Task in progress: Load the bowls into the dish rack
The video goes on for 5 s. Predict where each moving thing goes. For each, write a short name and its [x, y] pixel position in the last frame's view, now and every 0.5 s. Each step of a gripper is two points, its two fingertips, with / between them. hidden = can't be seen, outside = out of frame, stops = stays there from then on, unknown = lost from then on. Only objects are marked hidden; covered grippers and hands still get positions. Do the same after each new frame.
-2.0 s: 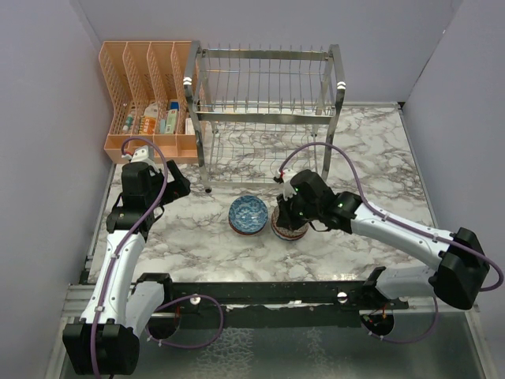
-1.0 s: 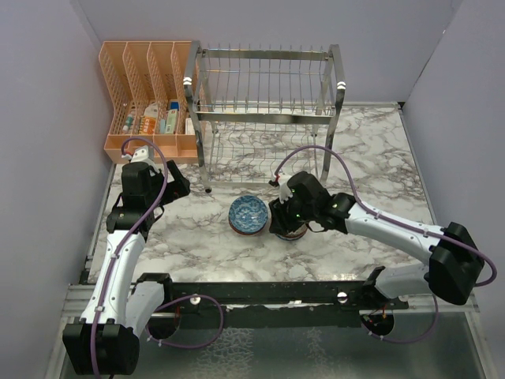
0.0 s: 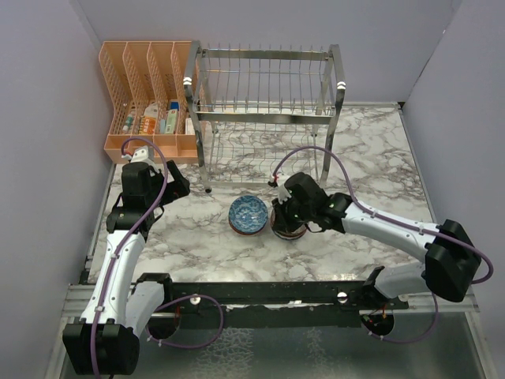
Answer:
brown and white lattice-patterned bowl: [289, 219] [280, 210] [271, 202] [256, 197] [235, 201] [223, 192] [216, 173] [221, 144] [224, 128] [222, 125] [219, 129]
robot's right gripper: [275, 227]/[276, 226] [278, 220]/[279, 219] [271, 206]/[272, 205] [247, 195]/[248, 194] [233, 197]/[234, 197] [223, 185]/[224, 185] [217, 165]/[217, 165] [225, 139]/[226, 139] [227, 122]/[228, 123] [223, 121]/[223, 122] [223, 123]/[223, 124]

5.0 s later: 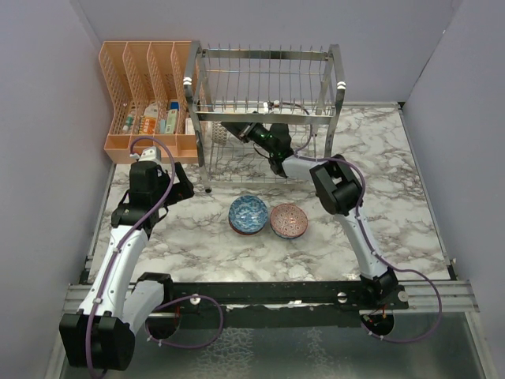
robot's right gripper: [223, 123]/[223, 124] [226, 124]/[226, 124] [225, 123]/[227, 125] [226, 127]/[229, 130] [229, 129]/[231, 132] [232, 150]/[234, 155] [238, 186]/[240, 189] [252, 218]/[256, 217] [268, 230]/[276, 225] [273, 233]/[283, 225] [274, 233]/[282, 225]

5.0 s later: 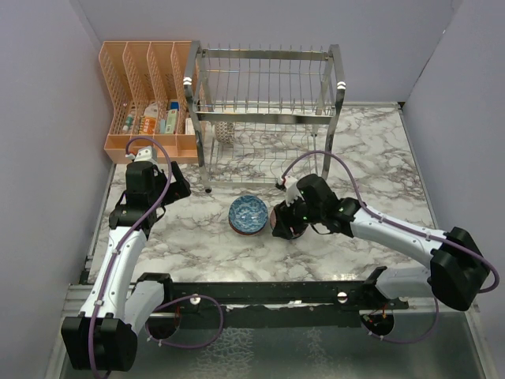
white dotted bowl with red interior: [289, 221] [289, 221] [288, 218] [282, 212] [266, 197] [247, 187] [228, 186] [212, 170] [226, 140] [230, 131] [238, 125]
robot's right gripper: [273, 233]/[282, 225] [275, 235]/[279, 231] [277, 226]/[278, 225] [274, 217]/[275, 217] [256, 195]/[257, 194] [242, 190]/[243, 189] [227, 179]/[227, 179] [215, 165]/[216, 165] [229, 135]/[229, 136] [238, 123]/[239, 123] [245, 117]/[245, 117]

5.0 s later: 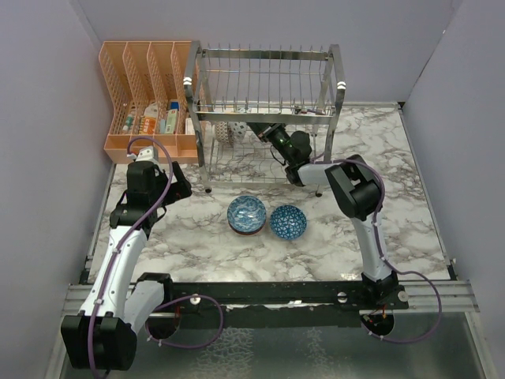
robot's right gripper: [245, 117]/[245, 117] [247, 117]/[247, 118] [246, 120]/[246, 120] [248, 122]/[248, 125] [247, 119]/[247, 124] [244, 118]/[243, 123] [237, 135]/[237, 140] [236, 182]/[238, 186] [251, 219]/[254, 220] [271, 221]/[283, 217] [269, 242]/[285, 232]

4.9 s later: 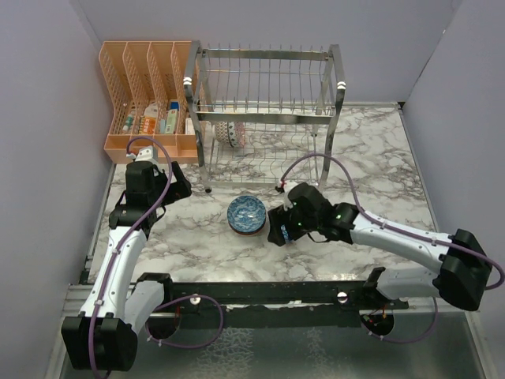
red and white bowl with blue geometric interior: [288, 223] [288, 223] hidden hidden [278, 224] [244, 228] [233, 213] [223, 198] [227, 176] [233, 152] [238, 134]
robot's right gripper: [269, 238]/[286, 228] [268, 242]/[283, 231] [278, 239]/[282, 236] [282, 233]/[283, 232] [264, 232]/[265, 231] [238, 237]/[239, 236] [221, 222]/[222, 221] [219, 199]/[220, 199] [219, 161]/[219, 161] [227, 139]/[227, 139] [240, 126]/[240, 126]

